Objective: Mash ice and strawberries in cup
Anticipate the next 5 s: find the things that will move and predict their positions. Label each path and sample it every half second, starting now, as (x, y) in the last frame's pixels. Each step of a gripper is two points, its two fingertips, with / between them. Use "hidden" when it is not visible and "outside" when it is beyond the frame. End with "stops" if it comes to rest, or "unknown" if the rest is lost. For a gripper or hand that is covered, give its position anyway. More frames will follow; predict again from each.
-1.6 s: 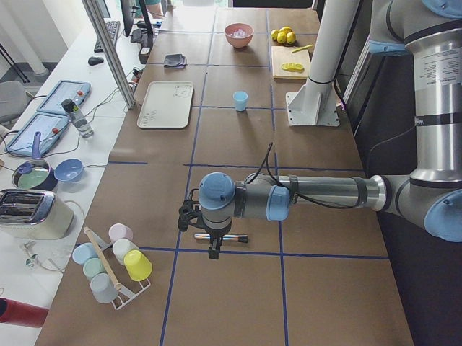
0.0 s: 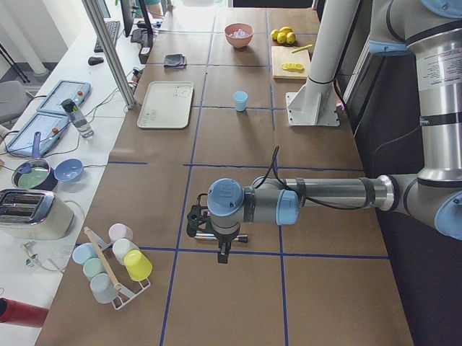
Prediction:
robot's right gripper: outside (227, 8)/(223, 3) (231, 20)/(225, 14) (234, 28)/(228, 22) (236, 32)/(230, 26) (237, 33)/(232, 29) (238, 34)/(233, 30) (238, 34)/(234, 30) (239, 34)/(235, 30) (238, 33)/(236, 31) (238, 29)/(236, 27)

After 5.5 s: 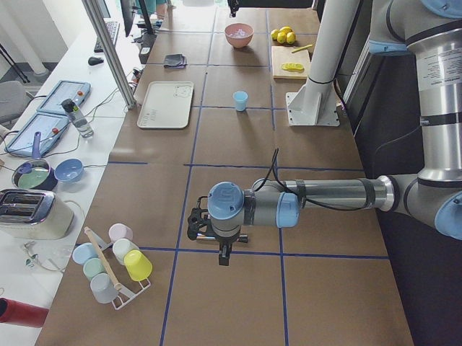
clear ice cube: (234, 17) (236, 34) (238, 51) (247, 81) (247, 88) (245, 92) hidden hidden hidden hidden hidden
robot's right gripper: (234, 15)/(233, 14) (228, 22)/(227, 21) (239, 54)/(239, 52) (248, 81)/(248, 79) (246, 89)/(246, 87) (245, 91)/(245, 88) (245, 92)/(245, 87) (244, 93)/(245, 83) (237, 77)/(239, 68) (229, 52)/(234, 45) (228, 36)/(233, 29)

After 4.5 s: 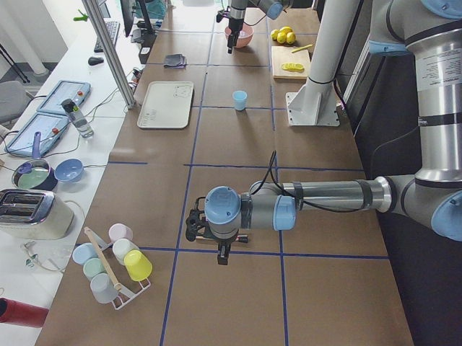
robot's right gripper: (229, 52)/(234, 44) (228, 36)/(233, 29) (235, 29)/(240, 23) (239, 31)/(244, 25) stops

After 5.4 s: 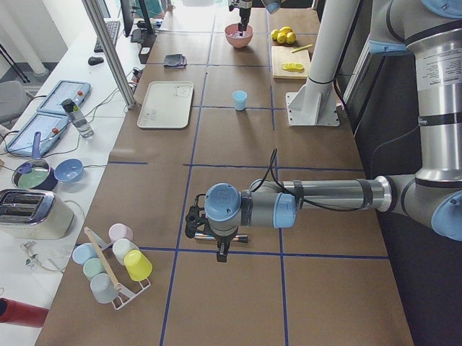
robot's right gripper: (241, 33)/(245, 29) (242, 33)/(243, 31) (242, 32)/(243, 30) (241, 24)/(242, 22) (234, 35)/(235, 33) (238, 61)/(238, 59) (238, 82)/(238, 79) (239, 89)/(239, 86) (241, 91)/(241, 88) (242, 93)/(242, 86) (235, 79)/(235, 69)

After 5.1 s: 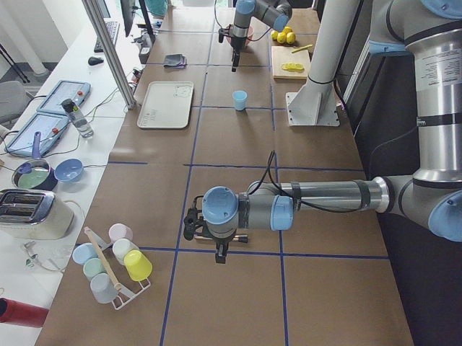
robot's right gripper: (234, 74)/(234, 64) (230, 44)/(229, 36) (233, 26)/(230, 17) (238, 21)/(235, 14) (239, 24)/(237, 17) (241, 27)/(239, 20) (242, 30)/(240, 24) (241, 32)/(239, 26) stops

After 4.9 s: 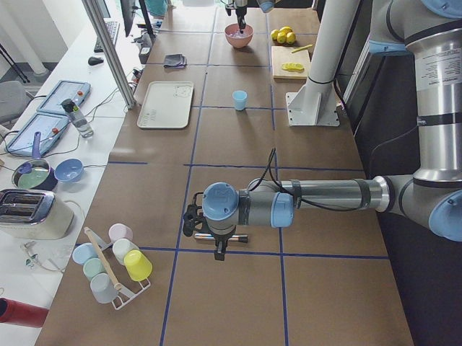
robot's left gripper: (222, 252)/(226, 226) (222, 253)/(226, 226) (221, 251)/(225, 225) (217, 248)/(223, 222) (217, 247)/(223, 222) (217, 248)/(223, 223) (217, 249)/(223, 223) (218, 249)/(223, 224) (218, 249)/(223, 224) (217, 244)/(222, 219) (216, 226)/(219, 203)
robot's right gripper: (242, 31)/(241, 29) (242, 26)/(241, 24) (232, 27)/(230, 25) (236, 52)/(235, 51) (247, 79)/(247, 77) (245, 88)/(245, 85) (244, 91)/(243, 89) (243, 92)/(242, 89) (243, 93)/(242, 88) (239, 87)/(238, 77) (229, 58)/(227, 50)

